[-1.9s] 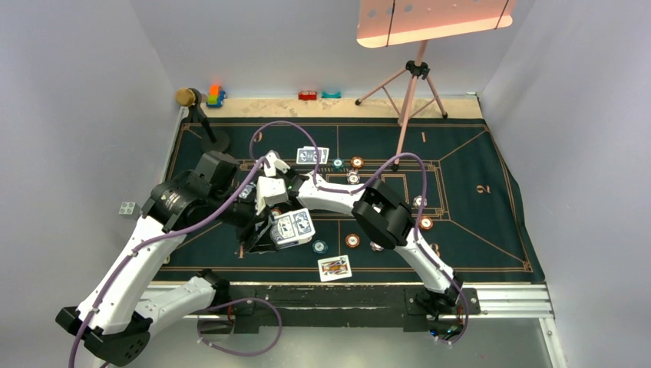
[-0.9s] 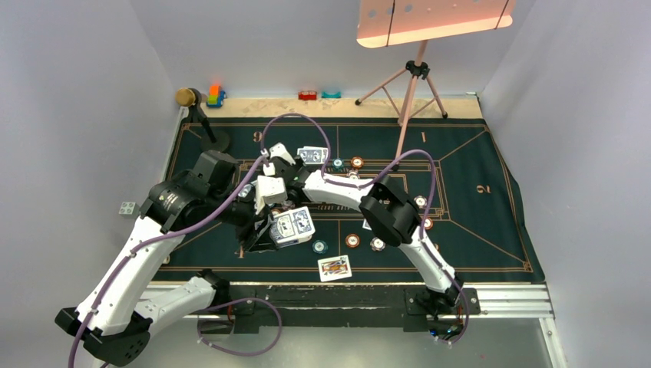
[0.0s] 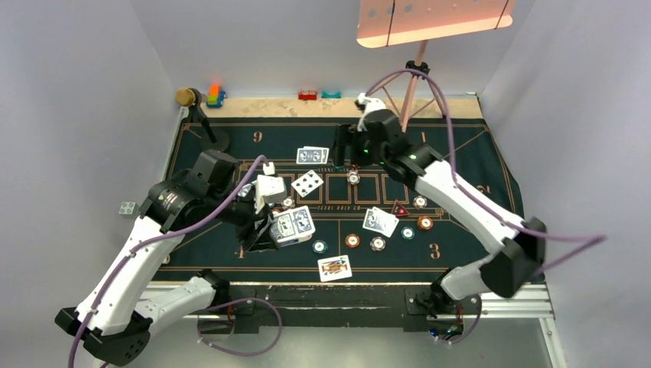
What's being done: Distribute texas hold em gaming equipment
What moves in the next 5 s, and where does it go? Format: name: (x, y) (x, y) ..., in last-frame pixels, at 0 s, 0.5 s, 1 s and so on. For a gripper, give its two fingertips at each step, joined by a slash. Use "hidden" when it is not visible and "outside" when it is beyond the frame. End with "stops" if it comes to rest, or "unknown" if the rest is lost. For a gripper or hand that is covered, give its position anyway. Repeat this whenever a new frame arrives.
blue-backed face card: (293, 224) (298, 218) (300, 214) (302, 212) (304, 211) (312, 208) (320, 202) (328, 183) (335, 168) hidden (321, 187)
right gripper: (335, 167)/(333, 149) (324, 190)/(325, 180) (303, 211)/(304, 201) (305, 212)/(306, 205) (308, 212)/(308, 208) (317, 207)/(317, 204) (326, 199)/(326, 196) (333, 181)/(333, 178) (335, 166)/(335, 163) (308, 177)/(306, 174) (290, 195)/(286, 190)

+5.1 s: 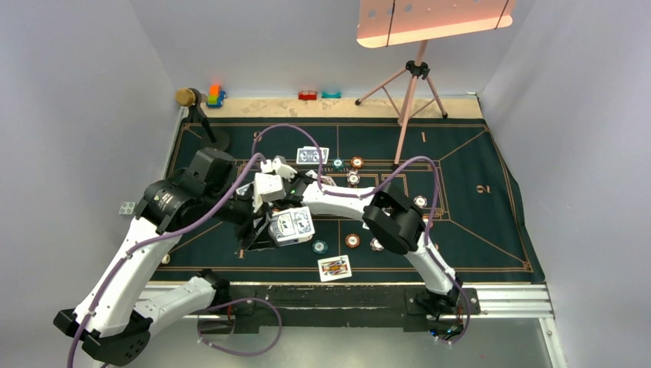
deck of blue-backed cards: (291, 227) (291, 227) (291, 226) (291, 226) (294, 223) (299, 217) (302, 211) stops
blue-backed high red number card: (293, 224) (293, 224) (293, 223) (293, 223) (296, 219) (300, 213) (304, 207) (307, 202) (311, 200) (315, 198) (319, 197)
left gripper: (278, 241)/(273, 219) (278, 241)/(273, 219) (278, 241)/(273, 218) (278, 240)/(273, 218) (281, 237)/(276, 214) (286, 232)/(281, 208) (289, 226)/(284, 203) stops
right gripper: (286, 200)/(282, 195) (284, 208)/(276, 200) (297, 199)/(289, 189) (311, 190)/(302, 179) (316, 190)/(310, 178) (315, 196)/(315, 187) (310, 203)/(310, 196) (310, 204)/(310, 199) (315, 201)/(315, 196) (320, 197)/(320, 193) (326, 194)/(326, 191)

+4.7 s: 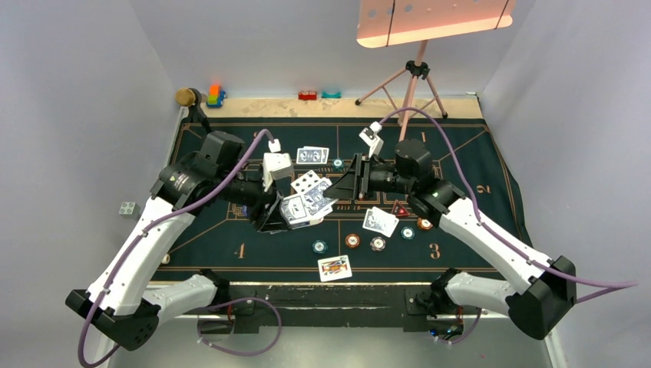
deck of blue-backed cards: (301, 209) (301, 209) (300, 210) (297, 213) (293, 219) stops
blue-backed high red number card: (316, 197) (321, 196) (327, 187) (340, 159) hidden hidden hidden hidden hidden hidden hidden
blue-backed low diamonds card: (309, 204) (309, 204) (310, 204) (309, 207) (306, 211) (303, 215) stops
left gripper: (289, 225)/(283, 201) (288, 226)/(282, 202) (287, 227)/(281, 203) (285, 230)/(278, 206) (281, 234)/(274, 211) stops
right gripper: (322, 195)/(322, 192) (329, 193)/(329, 190) (335, 182)/(335, 179) (347, 156)/(347, 153) (334, 158)/(333, 155) (311, 178)/(308, 175) (296, 194)/(293, 191) (290, 202)/(287, 199) (290, 204)/(286, 200) stops

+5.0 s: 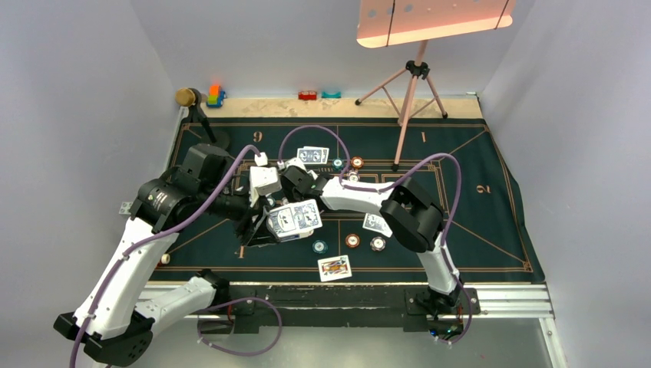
deck of blue-backed cards: (291, 223) (291, 223) (291, 222) (292, 220) (297, 215) stops
blue-backed low diamonds card: (302, 216) (302, 216) (302, 215) (303, 213) (307, 209) (311, 205) (312, 205) (312, 205) (315, 205) (320, 204) (327, 201)
left gripper: (278, 238)/(271, 216) (278, 238)/(271, 216) (278, 238)/(271, 215) (280, 235)/(273, 213) (284, 231)/(277, 208) stops
right gripper: (295, 204)/(287, 197) (302, 195)/(293, 186) (313, 182)/(304, 171) (324, 169)/(322, 156) (312, 191)/(313, 183) (306, 205)/(307, 198) (313, 201)/(313, 196) (309, 196)/(310, 190) (310, 200)/(311, 194) (314, 201)/(314, 197) (322, 197)/(322, 194)

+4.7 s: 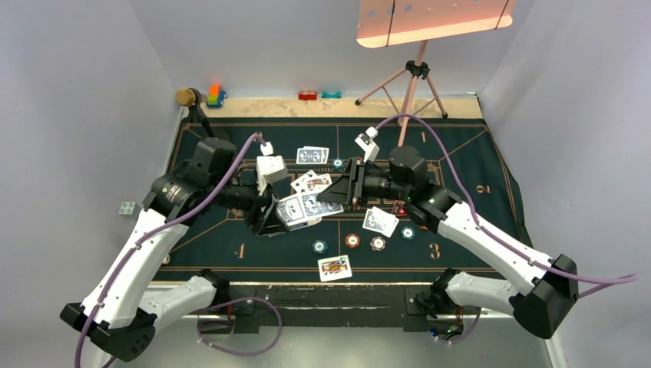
blue-backed low diamonds card: (323, 203) (330, 200) (336, 196) (339, 190) (333, 205) (326, 237) (320, 238) stops
blue-backed playing card: (309, 206) (313, 205) (316, 203) (319, 202) (319, 201) (321, 203) (321, 208) (320, 208) (321, 207) (325, 204) (330, 201)
right gripper: (316, 200)/(316, 197) (325, 196)/(325, 193) (334, 191)/(334, 188) (337, 184)/(337, 181) (340, 175)/(340, 172) (339, 175)/(341, 167) (335, 189)/(336, 182) (318, 199)/(319, 193) (317, 203)/(317, 198) (323, 202)/(323, 199) (330, 199)/(330, 195)

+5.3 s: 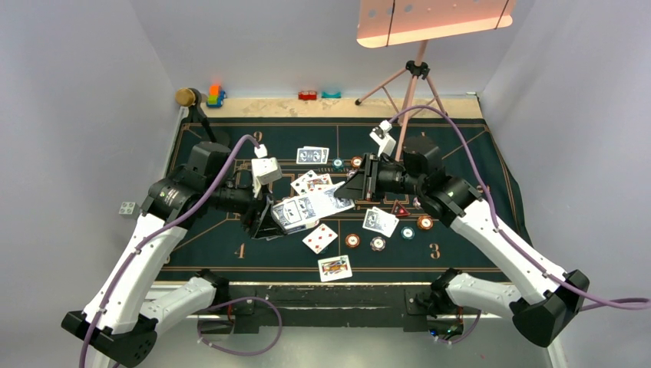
blue-backed playing card: (333, 200) (336, 196) (339, 193) (336, 179) (329, 160) (319, 171) (312, 192) (312, 194) (312, 194) (312, 194) hidden
right gripper: (334, 196)/(334, 193) (339, 192)/(339, 189) (343, 188)/(343, 185) (339, 174)/(339, 171) (332, 155)/(332, 152) (322, 169)/(321, 166) (315, 192)/(312, 188) (318, 190)/(313, 184) (318, 189)/(315, 182) (317, 188)/(318, 181) (317, 193)/(318, 187)

